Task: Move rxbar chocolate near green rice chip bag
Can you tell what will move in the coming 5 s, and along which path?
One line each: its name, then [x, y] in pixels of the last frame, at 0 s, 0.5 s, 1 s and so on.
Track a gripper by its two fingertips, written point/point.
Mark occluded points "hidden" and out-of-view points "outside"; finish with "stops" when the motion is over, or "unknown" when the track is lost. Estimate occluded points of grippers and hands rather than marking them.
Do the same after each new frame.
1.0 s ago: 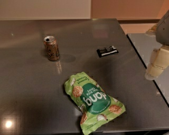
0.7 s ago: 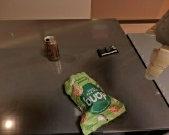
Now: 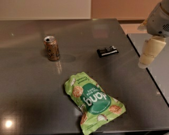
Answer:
robot gripper with beige fingers: [142, 66]/[139, 29] [135, 57]/[130, 24] [128, 54]/[121, 25] [125, 54]/[119, 28] [120, 58]/[115, 34] [116, 59]/[111, 37] [112, 60]/[108, 39] [111, 61]/[107, 41] [110, 61]/[107, 44] [110, 60]/[107, 47] [110, 58]/[107, 48]

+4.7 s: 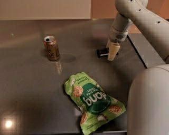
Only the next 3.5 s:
black chocolate RXBAR: [107, 52] [106, 53] [108, 55] [110, 60] [111, 68] [113, 73] [113, 73] [113, 79]
robot gripper with beige fingers: [110, 60]/[107, 47] [110, 57]/[108, 48] [112, 58]/[109, 50] [114, 64]/[111, 54] [117, 72]/[112, 61] [119, 78]/[114, 66] [119, 78]/[114, 65] [122, 84]/[113, 59]

